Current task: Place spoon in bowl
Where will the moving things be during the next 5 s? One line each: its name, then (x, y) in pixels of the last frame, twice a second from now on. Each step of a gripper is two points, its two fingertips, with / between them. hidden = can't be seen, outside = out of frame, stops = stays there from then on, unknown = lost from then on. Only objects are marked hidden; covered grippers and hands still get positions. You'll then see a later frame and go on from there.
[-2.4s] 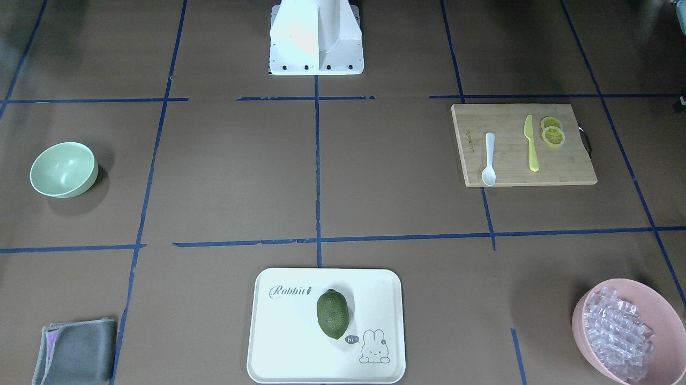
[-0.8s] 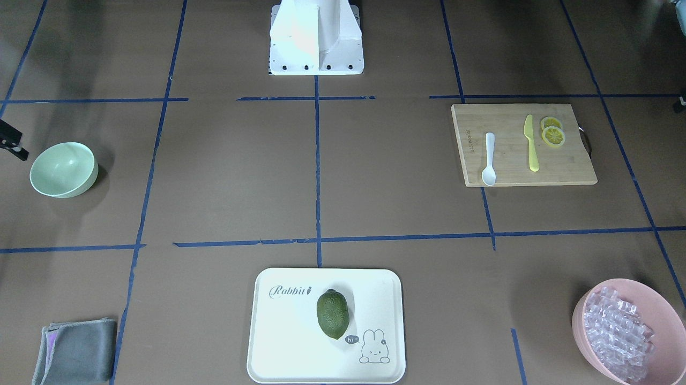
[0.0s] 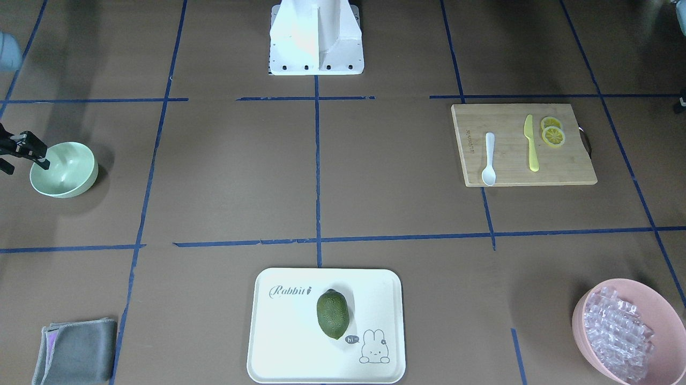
mint green bowl: (63, 170) (87, 170) (111, 169) (135, 169) (198, 167) (312, 159) (317, 160) stops
robot's right gripper: (47, 169)/(13, 175) (42, 174)/(25, 177) (50, 173)/(48, 174) (108, 175)/(106, 175) (205, 163)/(203, 163) (285, 152)/(283, 151) (298, 153)/(297, 152) (302, 154)/(294, 153) (305, 154)/(270, 151) (230, 168)/(186, 170) (89, 179)/(37, 189)

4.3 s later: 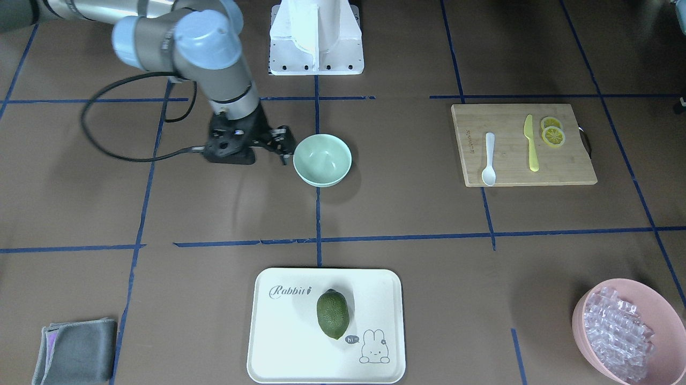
robot's left gripper: outside/(678, 112) outside/(678, 115) outside/(681, 124) outside/(683, 128) outside/(670, 133) (640, 155)/(600, 144) (567, 157)/(530, 148) (512, 157)/(477, 151) (499, 157)/(465, 151) (498, 158)/(467, 152) (503, 161)/(473, 154)
robot's right gripper: (269, 162)/(228, 162) (148, 177)/(99, 184) outside outside outside outside stops

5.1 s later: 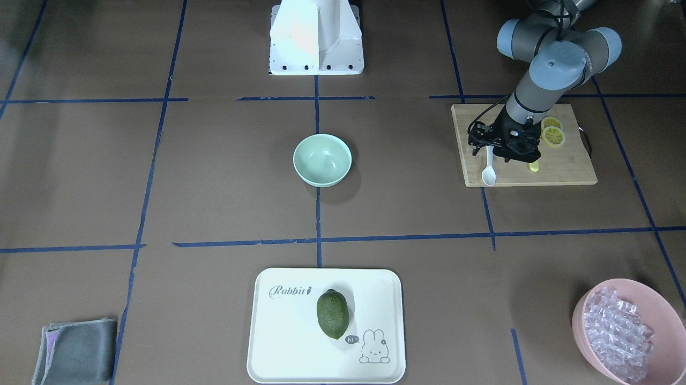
white plastic spoon: (489, 160) (489, 160) (489, 160) (489, 159) (485, 158) (457, 155) (386, 149) (320, 145) (322, 148) stops
robot's left gripper: (504, 161)/(474, 155) (504, 162)/(476, 156) (498, 162)/(480, 158) (491, 160)/(485, 159) (489, 156)/(482, 155) (449, 157)/(443, 155) (369, 154)/(363, 151) (325, 144)/(319, 142) (332, 148)/(306, 137) (352, 154)/(316, 140) (428, 161)/(391, 149)

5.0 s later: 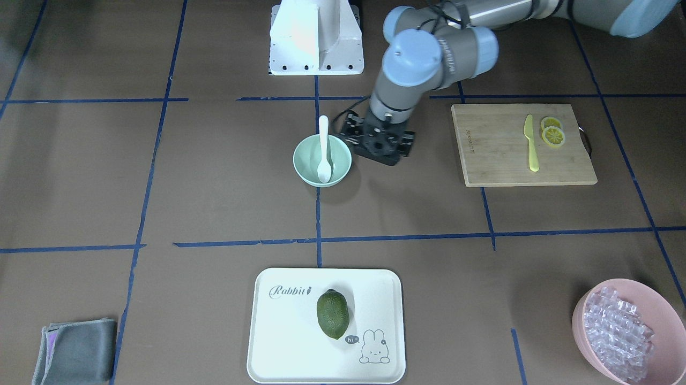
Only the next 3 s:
robot's left gripper: (428, 161)/(391, 149) (543, 158)/(502, 148) (657, 138)/(615, 135) outside/(671, 125) outside outside outside

